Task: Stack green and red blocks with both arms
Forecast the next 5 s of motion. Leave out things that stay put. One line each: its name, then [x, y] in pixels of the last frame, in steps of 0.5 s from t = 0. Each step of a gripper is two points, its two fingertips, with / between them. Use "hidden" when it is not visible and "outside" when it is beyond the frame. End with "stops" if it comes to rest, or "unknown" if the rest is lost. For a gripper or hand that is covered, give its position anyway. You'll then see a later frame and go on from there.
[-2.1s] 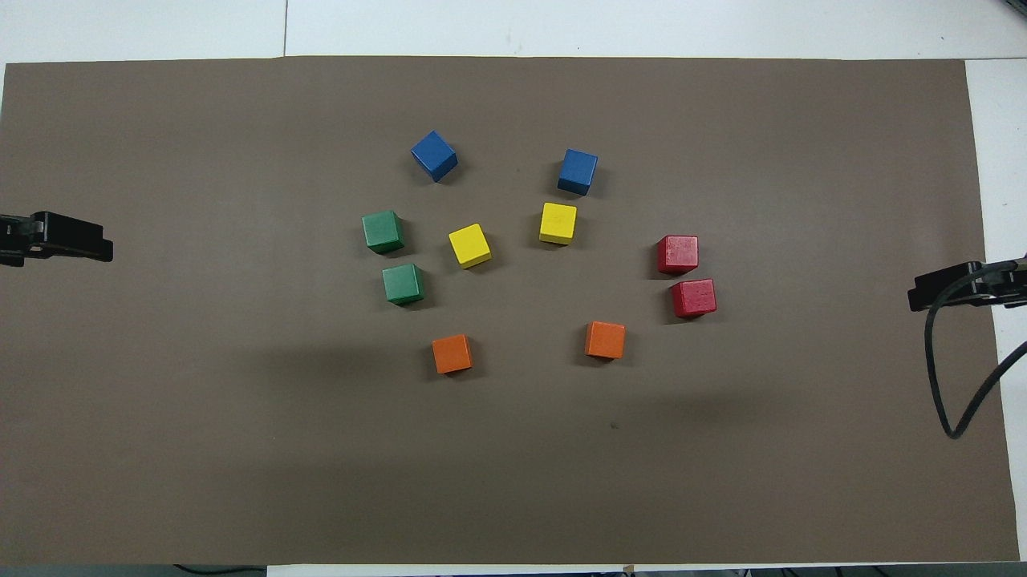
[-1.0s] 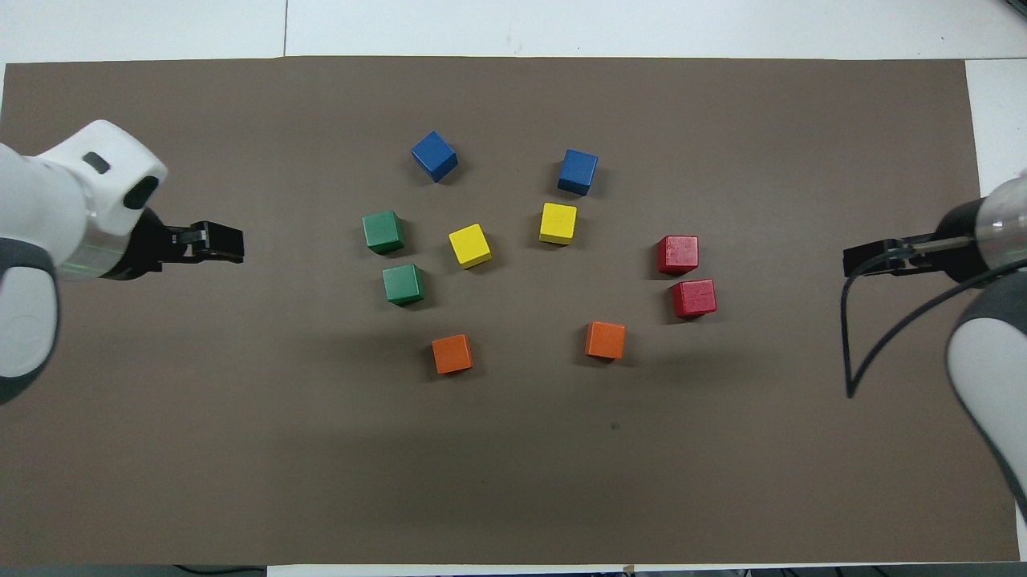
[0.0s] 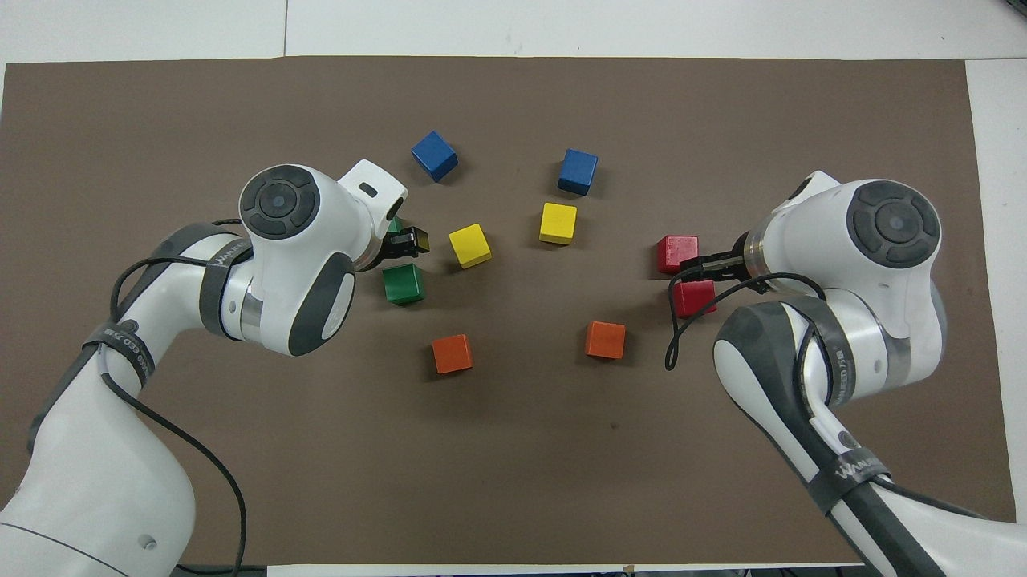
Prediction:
green block: [403, 284] [403, 284] [402, 286] [401, 288] [363, 272] [207, 278] [121, 297] [129, 303] [134, 302] stops
red block: [693, 298] [693, 298] [693, 298] [692, 298] [693, 296] [764, 267] [819, 251] hidden hidden hidden hidden
robot's left gripper: [409, 245]/[353, 255] [417, 254]/[362, 263] [416, 263]/[374, 271] [414, 267]/[383, 273] [346, 237]/[313, 245] [154, 256]/[118, 260] [142, 282]/[108, 283] [148, 286]/[115, 287] [156, 286]/[123, 285] [154, 262]/[96, 256] [293, 214]/[234, 223]
robot's right gripper: [758, 264]/[696, 271] [742, 281]/[683, 288] [735, 288]/[678, 295] [728, 292]/[672, 298] [717, 292]/[685, 296] [817, 246]/[783, 250] [841, 250]/[809, 254] [836, 256]/[804, 260] [839, 247]/[784, 256] [783, 208]/[720, 216] [729, 219]/[669, 225]

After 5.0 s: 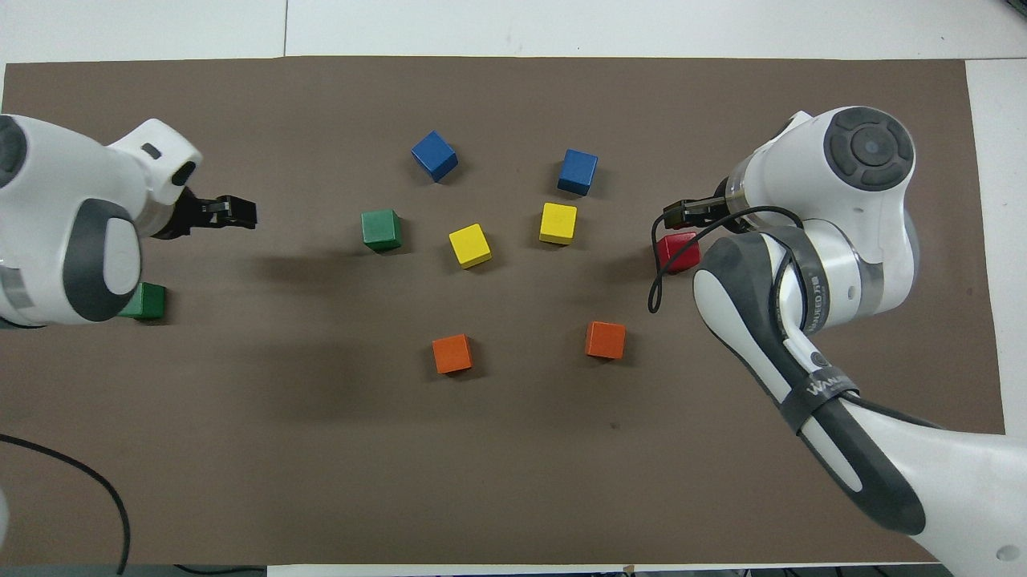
green block: [382, 231] [382, 231] [382, 231] [378, 230] [296, 223] [158, 246] [95, 281] [107, 295] stops
red block: [679, 252] [679, 252] [679, 252] [696, 247] [773, 232] [831, 233] [836, 244] [832, 247] stops
robot's left gripper: [304, 214]/[245, 223] [390, 208]/[333, 217] [398, 209]/[343, 215] [392, 217]/[361, 220] [329, 197]/[296, 203] [146, 240]/[109, 240] [121, 271]/[86, 269] [132, 283]/[97, 281] stops
robot's right gripper: [727, 221]/[668, 227] [722, 236]/[665, 242] [716, 246]/[661, 252] [703, 253]/[670, 256] [811, 228]/[775, 233] [857, 239]/[822, 244] [853, 248]/[819, 253] [849, 251]/[816, 257] stops

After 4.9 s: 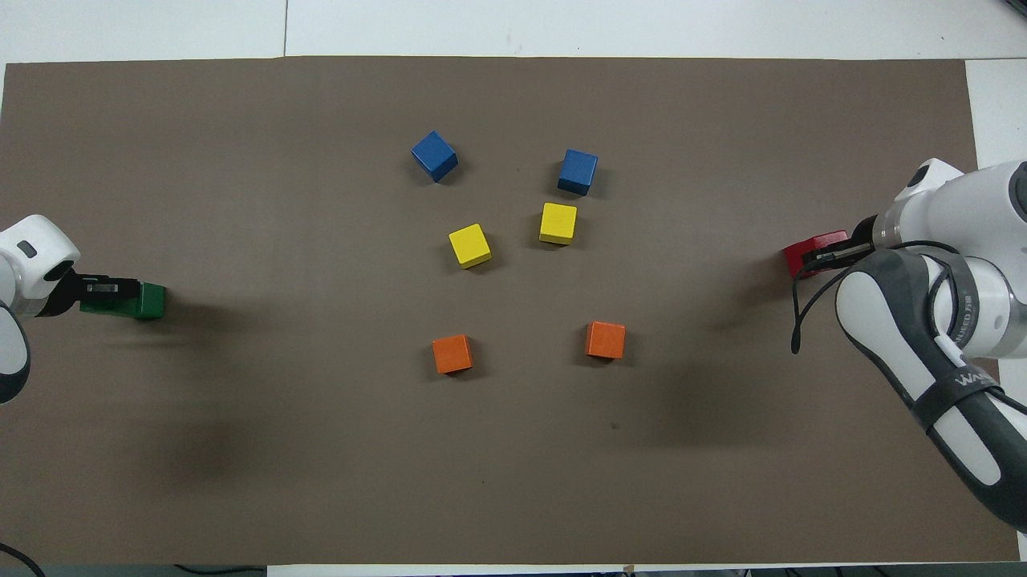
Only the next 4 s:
robot's left gripper: [131, 284]/[96, 284] [136, 284]/[89, 282] [128, 279]/[68, 275] [63, 241]/outside [57, 264]/outside [102, 277]/[22, 287] [104, 270]/[21, 279] [88, 259]/[1, 268] [89, 259]/[3, 268]
robot's right gripper: [843, 255]/[810, 262] [843, 253]/[810, 260] [843, 254]/[810, 261] [860, 250]/[803, 262] [878, 235]/[815, 250] [960, 265]/[881, 282] [977, 265]/[893, 275] [984, 259]/[899, 269] [986, 258]/[901, 268]

